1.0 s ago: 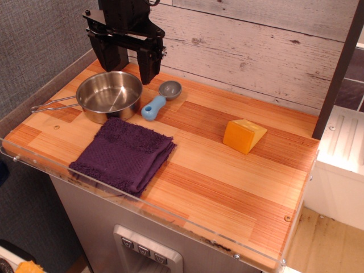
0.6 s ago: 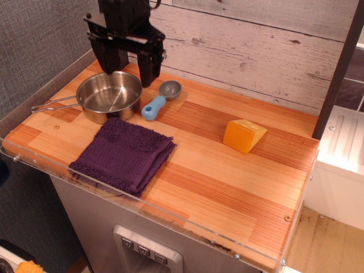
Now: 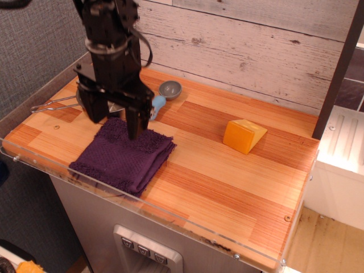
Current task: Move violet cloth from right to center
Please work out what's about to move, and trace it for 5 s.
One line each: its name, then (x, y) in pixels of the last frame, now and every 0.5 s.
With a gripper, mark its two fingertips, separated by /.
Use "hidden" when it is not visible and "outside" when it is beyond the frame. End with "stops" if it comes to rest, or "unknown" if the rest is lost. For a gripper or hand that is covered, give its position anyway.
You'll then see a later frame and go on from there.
violet folded cloth: (124, 156) (124, 156) (124, 156) (124, 156) (124, 156) (133, 159) (177, 173) (221, 187) (247, 198) (246, 202) (245, 205)
black robot gripper: (96, 122)/(133, 139) (100, 138)/(136, 154) (101, 148)/(137, 164) (99, 164)/(133, 181) (100, 165)/(134, 181) (110, 167)/(144, 184) (154, 180)/(191, 198) (199, 192)/(238, 211) (224, 204)/(265, 224) (188, 177)/(235, 197) (153, 150)/(204, 170)

